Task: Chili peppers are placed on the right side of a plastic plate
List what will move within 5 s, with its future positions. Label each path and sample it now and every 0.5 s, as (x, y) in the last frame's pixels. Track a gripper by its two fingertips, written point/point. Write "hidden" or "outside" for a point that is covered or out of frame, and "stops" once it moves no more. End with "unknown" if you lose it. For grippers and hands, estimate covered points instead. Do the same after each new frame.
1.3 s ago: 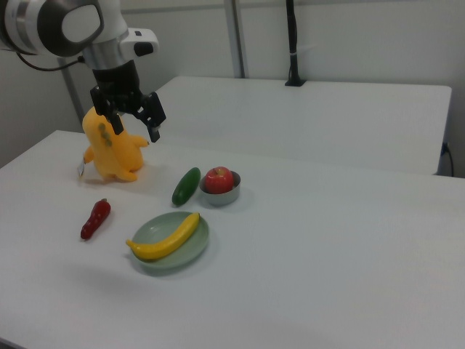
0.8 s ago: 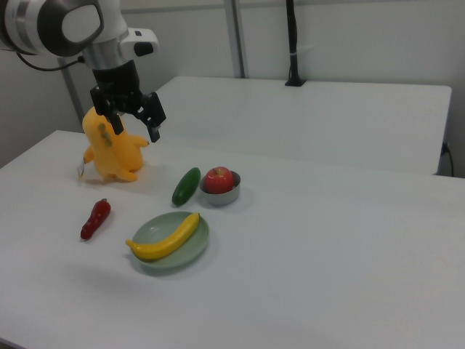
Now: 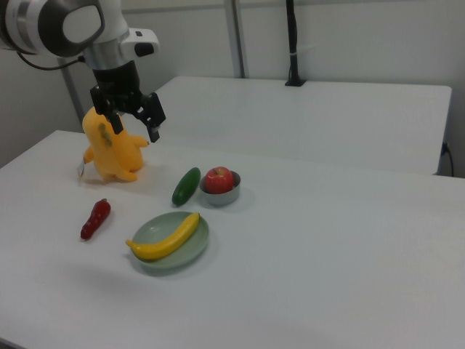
red chili pepper: (96, 219) (96, 219) (96, 219) (96, 219) (96, 219) (96, 219) (96, 219) (95, 216) (94, 212) (93, 206) (96, 176)
gripper: (156, 140)/(123, 133) (158, 142)/(121, 139) (132, 160)/(94, 159) (102, 171)/(66, 166) (97, 181)/(63, 176) (100, 196)/(70, 190) (102, 206)/(73, 200) (110, 219)/(84, 215) (105, 222)/(94, 220) (103, 210)/(92, 209) (104, 173)/(93, 170)

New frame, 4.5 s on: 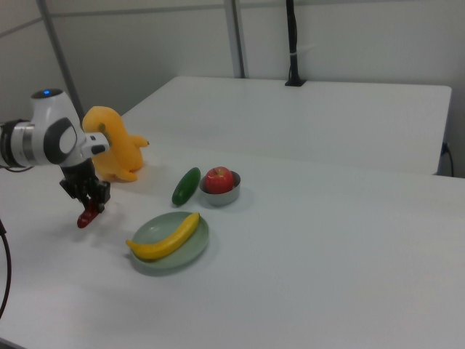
red chili pepper: (93, 208) (94, 177) (130, 174) (167, 172) (198, 203) (211, 224) (217, 239) (223, 251) stops
gripper: (104, 212)/(93, 210) (104, 175)/(92, 173) (136, 159)/(124, 155) (182, 169)/(168, 165) (212, 205)/(198, 200) (233, 232)/(219, 228) (242, 260)/(228, 256) (234, 259)/(218, 254) (244, 252)/(212, 242) (236, 211)/(203, 198) (193, 164)/(162, 146)

